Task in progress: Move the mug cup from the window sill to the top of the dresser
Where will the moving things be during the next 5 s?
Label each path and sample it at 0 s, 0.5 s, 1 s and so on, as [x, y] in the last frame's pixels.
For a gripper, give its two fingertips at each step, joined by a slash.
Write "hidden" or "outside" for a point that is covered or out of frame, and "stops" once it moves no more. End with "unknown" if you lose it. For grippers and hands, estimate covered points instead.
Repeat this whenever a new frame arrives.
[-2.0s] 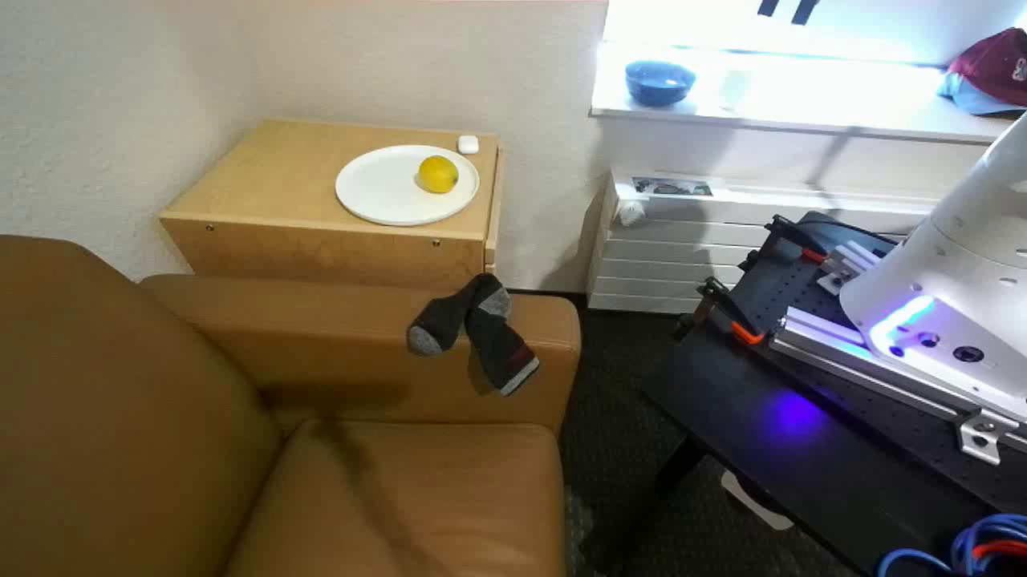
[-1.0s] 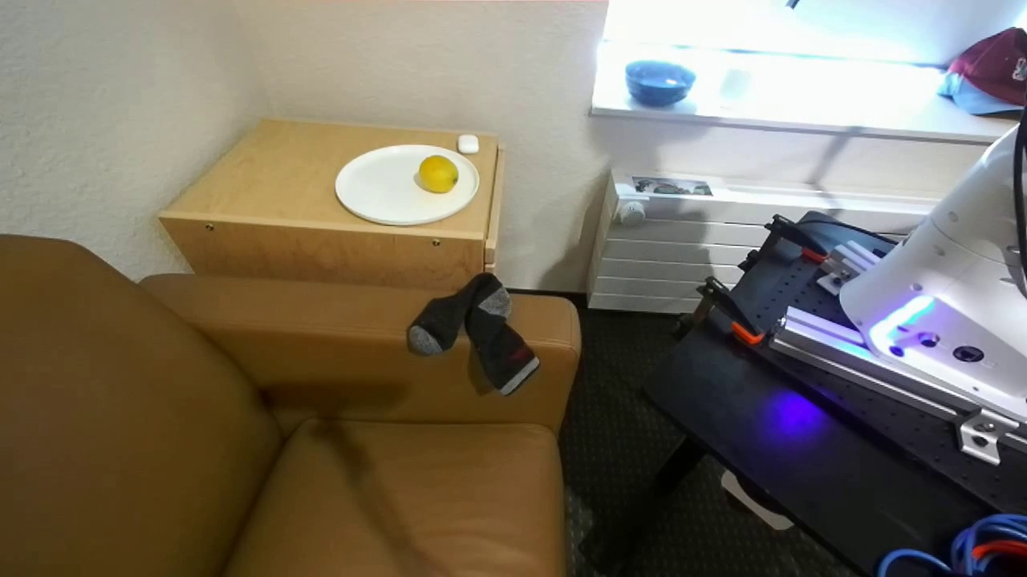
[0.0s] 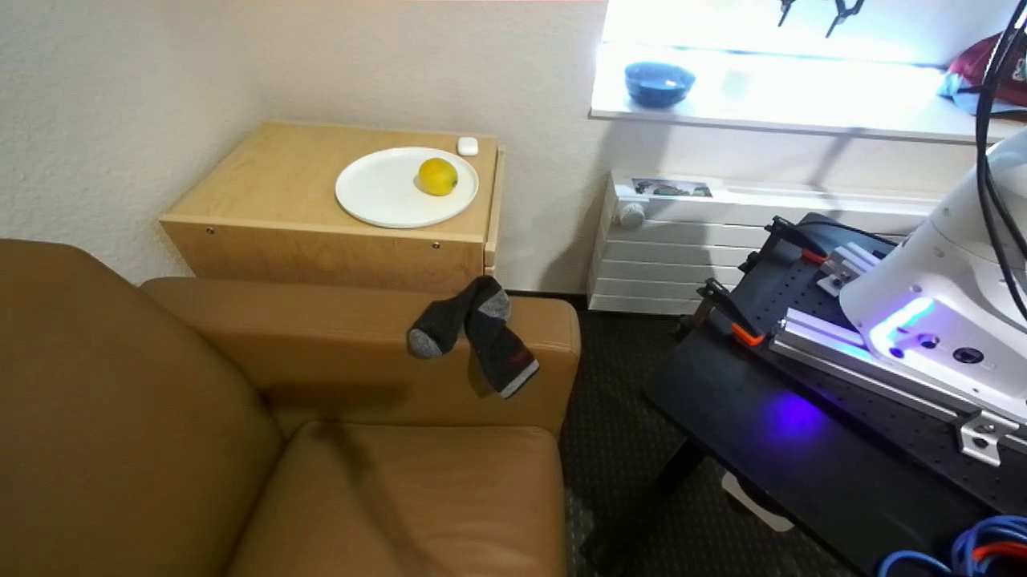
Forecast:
white mug: [735, 87] [735, 87] [735, 87] [735, 87] [735, 87] [736, 81] [753, 73] [756, 53] [715, 46] [674, 39] [619, 34]
gripper: [825, 35]/[782, 26] [800, 46]/[761, 36] [766, 82]/[737, 67] [765, 105]/[744, 92] [758, 100]/[751, 95] [740, 85]/[738, 84] [775, 79]/[773, 78] [779, 61]/[776, 60] [769, 67]/[766, 67] [693, 56]/[690, 56] [680, 38]/[677, 38]

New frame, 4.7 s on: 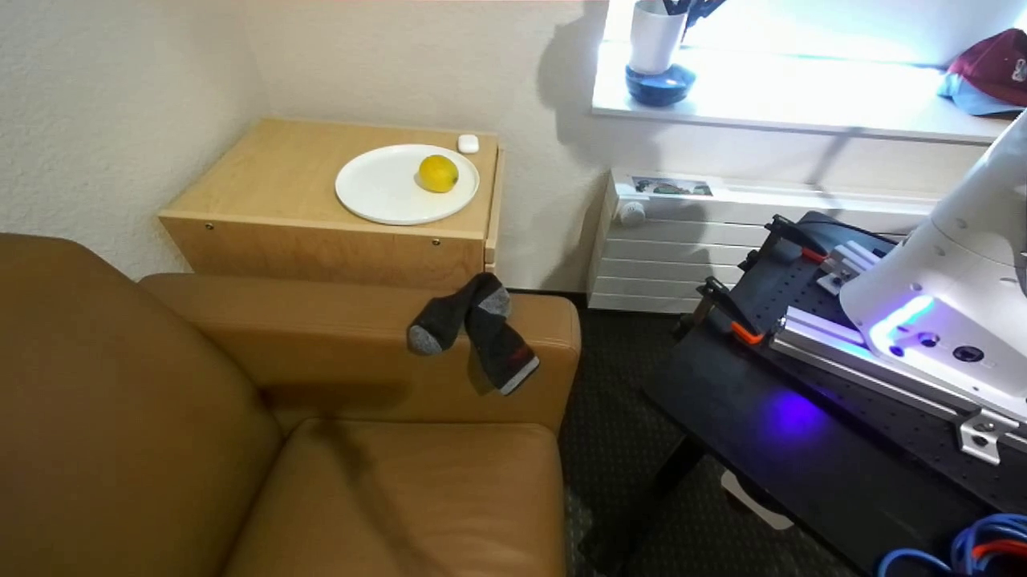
white mug: [655, 35] [589, 33] [522, 31] [494, 46] [425, 76] [418, 103] [394, 124] [381, 138] [384, 154] [387, 169] [387, 176]
gripper: [677, 39]/[674, 39] [646, 40]/[643, 40] [542, 27]/[539, 28] [522, 47]/[519, 47] [449, 80]/[445, 80] [454, 103]/[451, 103] [423, 125]/[420, 126] [405, 133]/[402, 133] [412, 154]/[409, 154] [418, 170]/[414, 170] [416, 176]/[413, 177]

